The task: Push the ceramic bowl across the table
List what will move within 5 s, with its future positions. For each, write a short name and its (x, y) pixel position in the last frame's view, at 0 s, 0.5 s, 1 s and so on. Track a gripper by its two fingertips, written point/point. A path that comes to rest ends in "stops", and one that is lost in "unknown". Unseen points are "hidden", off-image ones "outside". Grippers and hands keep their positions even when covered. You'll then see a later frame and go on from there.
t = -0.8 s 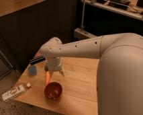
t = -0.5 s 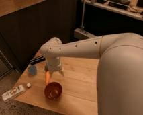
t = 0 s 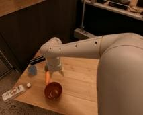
robot's right gripper: (50, 76)/(64, 74) (50, 76)/(64, 74) (50, 76)/(64, 74) (50, 76)/(64, 74) (49, 74)/(63, 72) (51, 74)/(64, 72) (54, 77)/(67, 75) (56, 79)/(69, 77) (56, 80)/(68, 78) (56, 82)/(68, 78) (55, 82)/(67, 78)

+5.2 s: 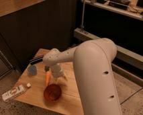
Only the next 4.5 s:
red-brown ceramic bowl: (53, 93) (51, 97) (48, 105) (46, 111) hidden hidden hidden hidden hidden hidden
robot's right gripper: (55, 83)/(67, 79) (54, 88)/(66, 83) (50, 93)/(62, 87) (46, 98)/(59, 92) (47, 97)/(60, 92) (49, 85)/(62, 83) (52, 81)/(65, 80) (52, 82)/(66, 80) (51, 82)/(65, 80) (49, 83)/(62, 81)

